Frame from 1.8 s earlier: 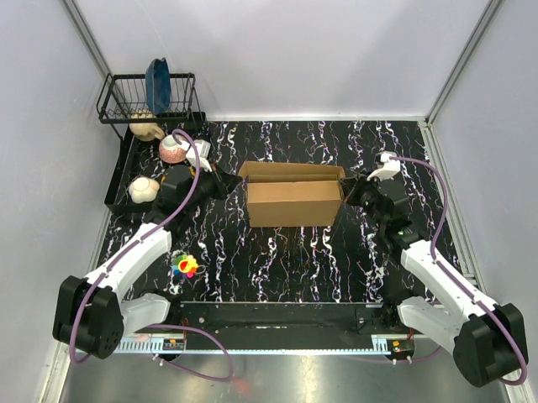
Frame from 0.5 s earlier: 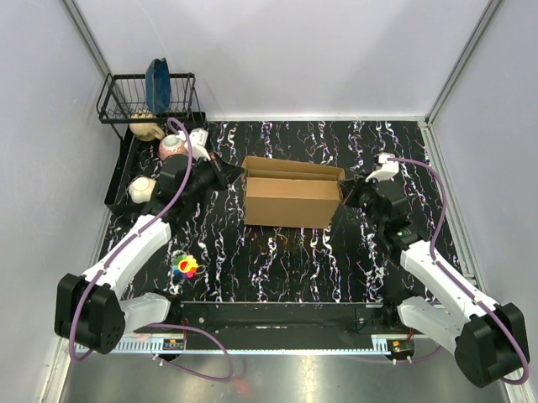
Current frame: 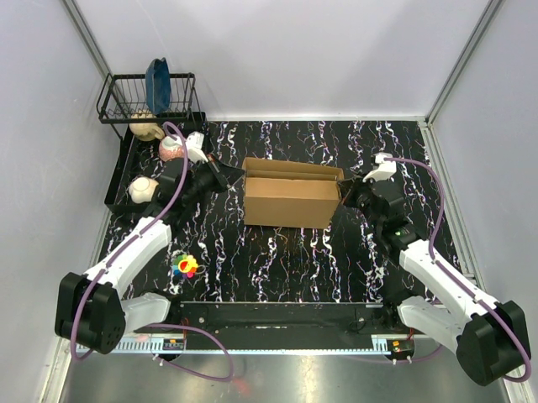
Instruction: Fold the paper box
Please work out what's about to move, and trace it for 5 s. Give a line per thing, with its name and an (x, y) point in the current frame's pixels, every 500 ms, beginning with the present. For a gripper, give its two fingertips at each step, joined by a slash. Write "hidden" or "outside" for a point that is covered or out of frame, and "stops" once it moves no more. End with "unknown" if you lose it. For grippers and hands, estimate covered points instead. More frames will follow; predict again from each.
brown cardboard box: (292, 193) (292, 192) (290, 192) (291, 192) (291, 193) (289, 196) (287, 199) (286, 200) stops
robot's left gripper: (245, 171)/(245, 171) (246, 169)/(246, 169) (242, 168)/(242, 168) (245, 168)/(245, 168) (250, 172)/(250, 172) (247, 178)/(247, 178) (241, 183)/(241, 183) (237, 183)/(237, 183) (236, 184)/(236, 184) (235, 186)/(235, 186) (240, 193)/(240, 193)

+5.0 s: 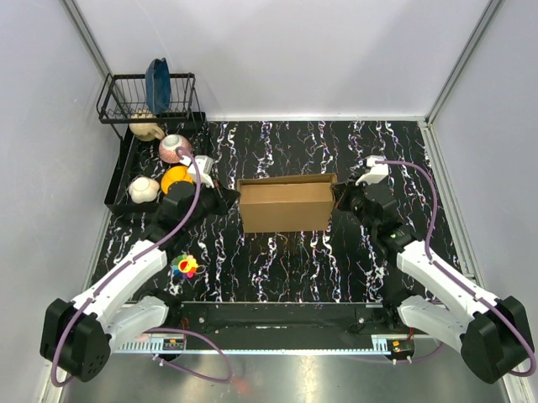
robot's right gripper: (333, 187)/(333, 187) (332, 191)/(336, 191) (333, 197)/(346, 198) (332, 193)/(347, 194) (337, 187)/(339, 187) (339, 189)/(339, 189) (340, 192)/(340, 192) (338, 193)/(338, 193) (333, 198)/(341, 200) (333, 199)/(346, 202) (331, 188)/(346, 190)

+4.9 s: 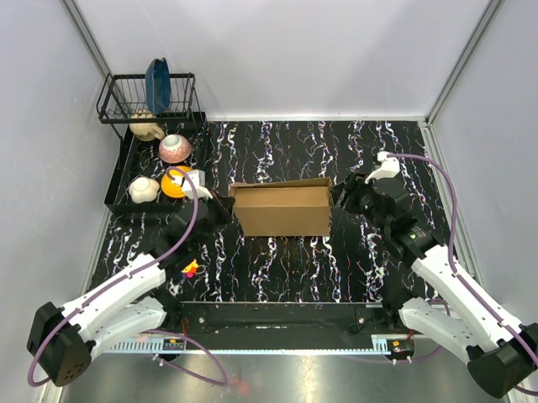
robot's right gripper: (331, 188)/(347, 190) (335, 185)/(338, 185) (337, 188)/(338, 188) (337, 195)/(341, 195) (336, 195)/(340, 195) (334, 190)/(342, 191) (334, 187)/(337, 187) (336, 186)/(336, 186) (338, 191)/(338, 191) (338, 194)/(338, 194) (337, 195)/(337, 195)

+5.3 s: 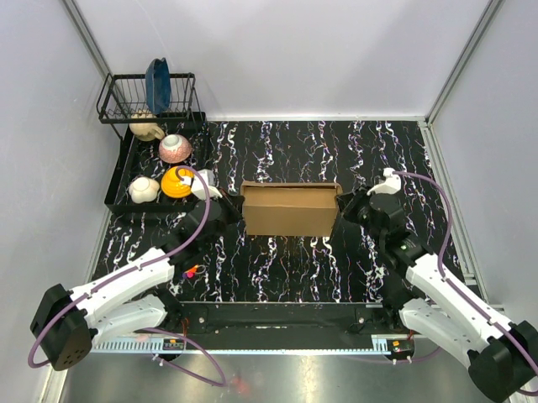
robot's left gripper: (243, 198)/(243, 198) (244, 198)/(244, 198) (243, 197)/(243, 197) (244, 197)/(244, 197) (245, 197)/(245, 197) (244, 197)/(247, 197) (238, 202)/(246, 201) (230, 203)/(241, 202) (234, 189)/(247, 188) (233, 188)/(243, 187) (241, 185)/(248, 185)
robot's right gripper: (337, 198)/(339, 199) (338, 205)/(352, 210) (337, 195)/(350, 197) (337, 196)/(347, 197) (343, 192)/(343, 192) stops

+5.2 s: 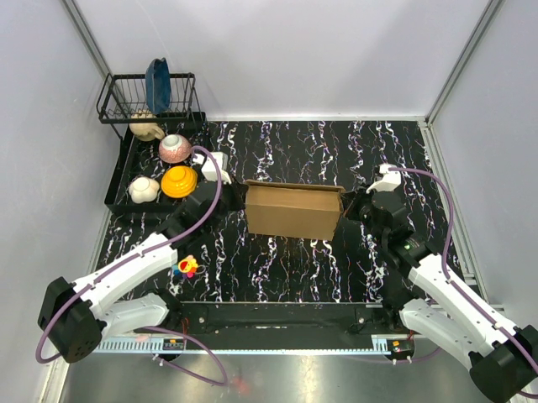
robot's left gripper: (245, 185)/(246, 185) (246, 185)/(246, 185) (245, 190)/(245, 190) (245, 196)/(245, 196) stops
robot's right gripper: (342, 196)/(342, 196) (341, 196)/(341, 196) (339, 196)/(339, 196) (339, 196)/(339, 196) (335, 204)/(345, 207) (341, 206)/(354, 209) (341, 195)/(351, 196) (343, 190)/(345, 190) (343, 190)/(343, 190) (340, 194)/(346, 194) (339, 188)/(345, 189)

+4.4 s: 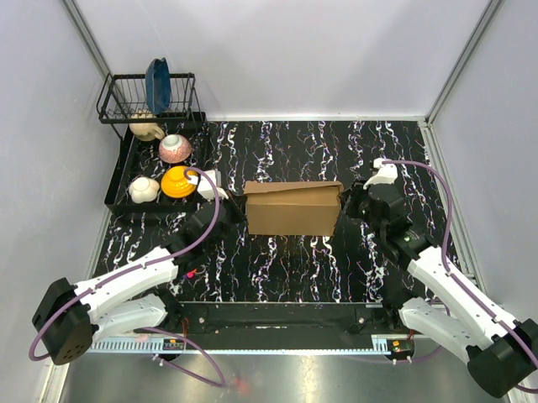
robot's left gripper: (245, 197)/(245, 197) (245, 197)/(245, 197) (245, 196)/(245, 196) (245, 196)/(245, 196) (247, 196)/(247, 196) (246, 196)/(246, 196) (247, 195)/(247, 195) (247, 195)/(247, 195) (247, 196)/(247, 196) (222, 207)/(237, 205) (245, 178)/(250, 177)
robot's right gripper: (341, 193)/(346, 194) (339, 190)/(345, 191) (341, 184)/(342, 184) (342, 185)/(342, 185) (343, 191)/(343, 191) (342, 193)/(342, 193) (349, 204)/(362, 210) (340, 174)/(340, 174) (329, 190)/(329, 190) stops

